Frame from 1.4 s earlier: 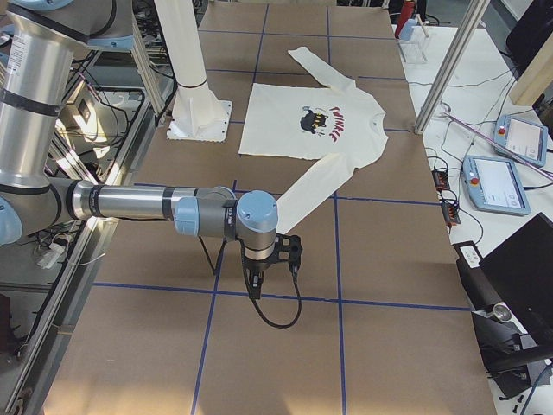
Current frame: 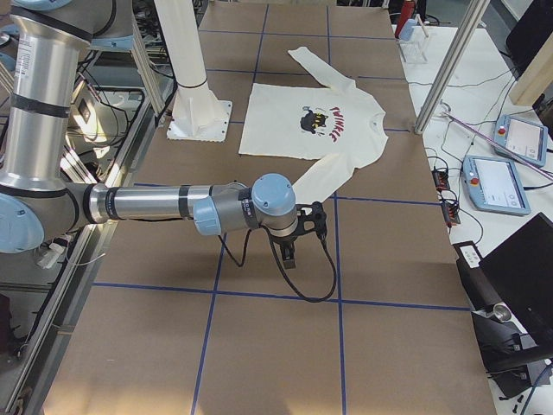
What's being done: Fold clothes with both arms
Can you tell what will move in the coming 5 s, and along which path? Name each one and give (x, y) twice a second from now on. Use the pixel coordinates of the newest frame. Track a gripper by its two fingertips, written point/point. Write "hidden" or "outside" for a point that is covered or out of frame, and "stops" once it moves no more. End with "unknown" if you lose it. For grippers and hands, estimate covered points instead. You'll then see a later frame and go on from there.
cream long-sleeve shirt with cat print: (315, 131) (315, 131) (315, 131) (315, 131) (315, 131) (315, 131) (315, 131) (316, 130) (316, 127) (317, 124) (316, 119)
robot's right gripper: (286, 231)/(290, 261) (290, 217)/(290, 244) (287, 213)/(286, 234) (283, 222)/(282, 238) (280, 225)/(279, 240) (283, 225)/(282, 238) (283, 229)/(283, 235) (284, 227)/(284, 227) (292, 196)/(292, 197) (320, 136)/(320, 136) (334, 87)/(334, 87)

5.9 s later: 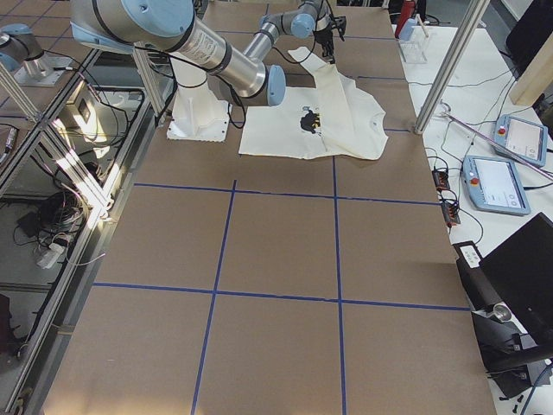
robot's left gripper: outside outside outside (320, 5)/(308, 10) (312, 19)/(301, 25) (305, 28)/(294, 36) (300, 41)/(289, 48) (296, 48)/(286, 53) (294, 50)/(287, 55) (292, 52)/(292, 52) (299, 51)/(299, 51)
robot's right gripper: (333, 64)/(333, 64) (332, 56)/(328, 65) (337, 68)/(331, 80) (340, 93)/(336, 108) (329, 125)/(330, 142) (311, 171)/(315, 194) (300, 191)/(305, 216) stops

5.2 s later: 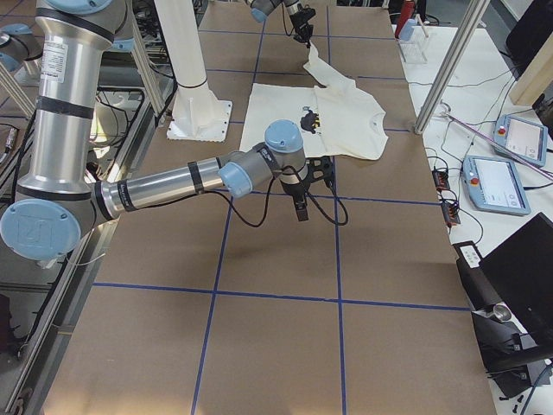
robot's left gripper: (308, 49)/(308, 49) (328, 51)/(328, 51) (337, 70)/(337, 70) (330, 108)/(330, 108) (322, 126)/(321, 130) (318, 109)/(311, 120) (316, 76)/(305, 85) (322, 59)/(310, 68) (329, 47)/(315, 56) stops
robot's right gripper: (300, 193)/(304, 218) (301, 194)/(305, 219) (302, 193)/(306, 218) (302, 193)/(307, 218) (302, 193)/(306, 218) (311, 180)/(318, 204) (318, 149)/(324, 171) (321, 122)/(324, 138) (327, 114)/(327, 126) (331, 119)/(331, 129) (328, 131)/(328, 138)

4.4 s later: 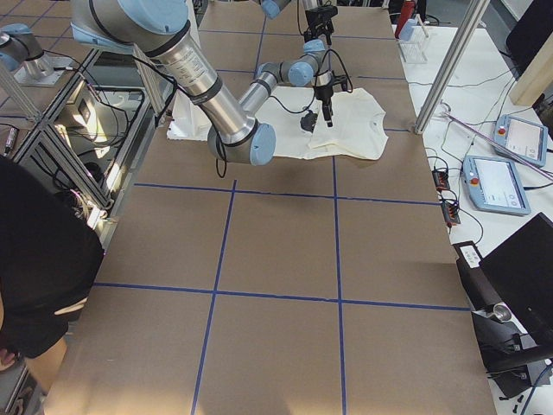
robot's left gripper: (329, 46)/(315, 55) (329, 47)/(315, 55) (329, 47)/(315, 55) (329, 47)/(315, 55) (328, 46)/(315, 54) (325, 46)/(314, 55) (307, 57)/(300, 64) (281, 73)/(278, 79) (264, 81)/(264, 85) (260, 82)/(259, 87) (258, 83)/(257, 88)
robot's right gripper: (331, 117)/(330, 127) (329, 129)/(329, 136) (325, 135)/(326, 142) (323, 144)/(325, 150) (319, 153)/(324, 158) (314, 143)/(320, 151) (292, 124)/(290, 139) (266, 113)/(258, 130) (258, 119)/(249, 137) stops

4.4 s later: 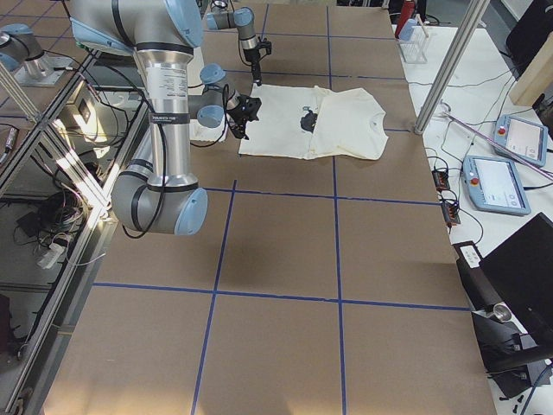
robot's right gripper: (257, 121)/(248, 139) (257, 122)/(248, 139) (257, 123)/(248, 140) (255, 125)/(246, 142) (247, 136)/(239, 151) (245, 143)/(239, 157) (244, 145)/(239, 156) (245, 146)/(240, 155) (246, 148)/(242, 156) (245, 149)/(242, 157) (244, 150)/(244, 150)

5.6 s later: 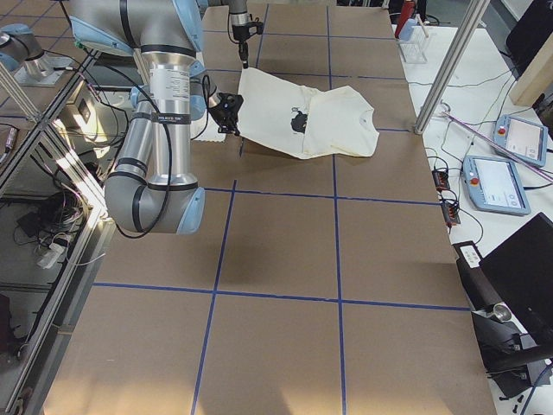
robot's left gripper: (246, 69)/(246, 69) (241, 45)/(241, 45) (282, 47)/(282, 47) (314, 53)/(314, 53) (330, 71)/(330, 71) (337, 83)/(337, 83) (337, 79)/(335, 83) (320, 62)/(314, 71) (297, 71)/(292, 78) (289, 85)/(285, 91) (288, 89)/(287, 90)
robot's right gripper: (238, 135)/(238, 135) (234, 117)/(234, 118) (273, 111)/(273, 111) (312, 120)/(312, 120) (336, 135)/(336, 135) (342, 146)/(342, 146) (346, 144)/(344, 148) (344, 137)/(340, 150) stops

